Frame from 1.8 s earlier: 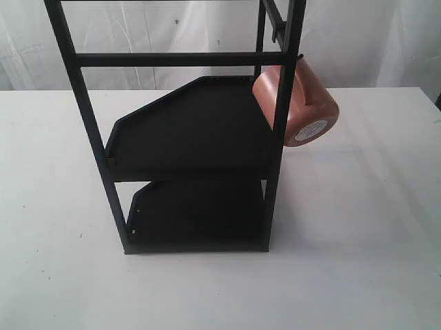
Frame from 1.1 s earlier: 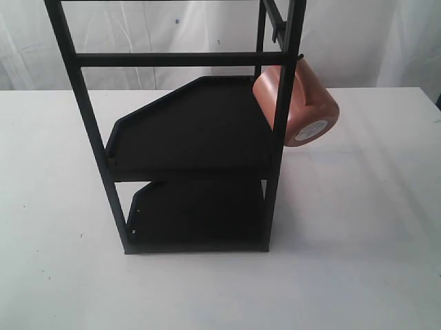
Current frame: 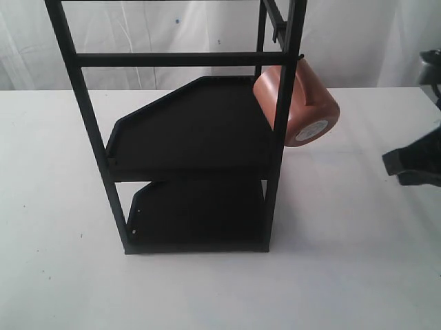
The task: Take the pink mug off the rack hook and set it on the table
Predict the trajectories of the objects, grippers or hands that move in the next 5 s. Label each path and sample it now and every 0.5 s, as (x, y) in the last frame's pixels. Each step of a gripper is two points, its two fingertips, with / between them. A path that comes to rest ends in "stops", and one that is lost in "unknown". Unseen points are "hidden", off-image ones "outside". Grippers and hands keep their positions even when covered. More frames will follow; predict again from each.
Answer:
pink mug: (296, 104) (296, 104) (296, 104) (298, 102) (302, 96) (306, 90) (318, 82) (337, 84) (356, 100) (396, 83) (382, 98)
black tiered rack: (191, 133) (191, 133) (191, 133) (192, 133) (195, 133) (198, 133) (198, 137) (201, 141) stops
robot's right gripper: (402, 174)/(402, 174) (348, 76)/(348, 76) (310, 82)/(316, 78) (290, 83)/(308, 74) (287, 83)/(299, 79) (290, 80)/(296, 79) (299, 68)/(304, 65) (316, 70)/(322, 67) (333, 87)/(340, 84) (372, 69)/(380, 67) (369, 109)/(377, 108)

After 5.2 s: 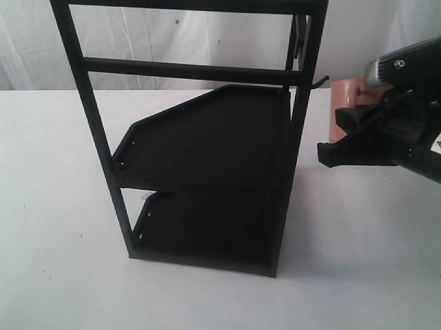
pink mug: (362, 113) (371, 117) (385, 126) (367, 144) (354, 162) (344, 181) (343, 189) stops
robot's right gripper: (340, 113)/(348, 110) (353, 119)/(361, 116) (363, 121)/(371, 120) (339, 142)/(346, 141) (320, 164)/(326, 163) (311, 183)/(316, 182) (309, 183)/(317, 182) (306, 187)/(318, 185) (303, 204)/(323, 200) (307, 208)/(328, 204) (353, 191)/(377, 189)

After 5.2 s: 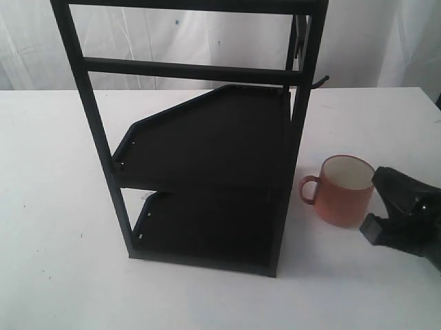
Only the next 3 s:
robot's right gripper: (379, 173)/(382, 173) outside outside outside outside outside outside

